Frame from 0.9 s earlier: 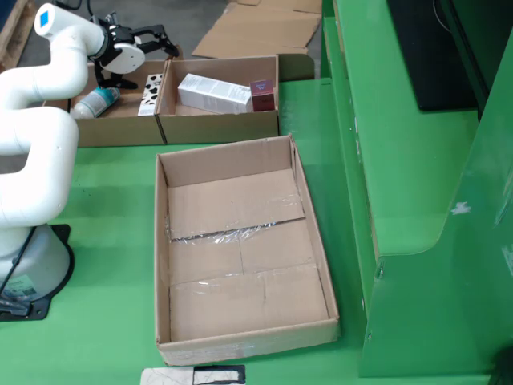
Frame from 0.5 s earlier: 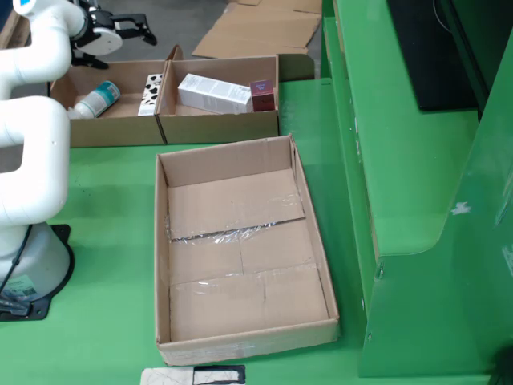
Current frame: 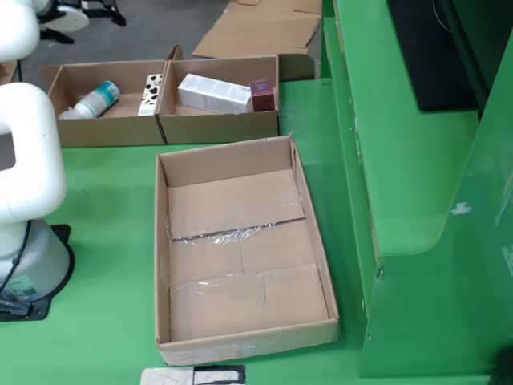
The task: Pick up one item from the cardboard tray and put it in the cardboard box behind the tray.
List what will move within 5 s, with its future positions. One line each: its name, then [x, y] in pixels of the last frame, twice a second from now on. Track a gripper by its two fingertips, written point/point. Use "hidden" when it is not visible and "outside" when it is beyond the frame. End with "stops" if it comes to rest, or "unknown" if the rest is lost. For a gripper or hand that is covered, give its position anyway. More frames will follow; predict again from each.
robot's right gripper: [78, 37]/[123, 23] [58, 19]/[107, 9] [60, 10]/[114, 8] [92, 36]/[146, 31] [105, 63]/[164, 59] [110, 101]/[171, 102] [109, 98]/[173, 98] [128, 139]/[198, 145] [154, 176]/[227, 182] [166, 238]/[240, 255] [145, 297]/[210, 343]

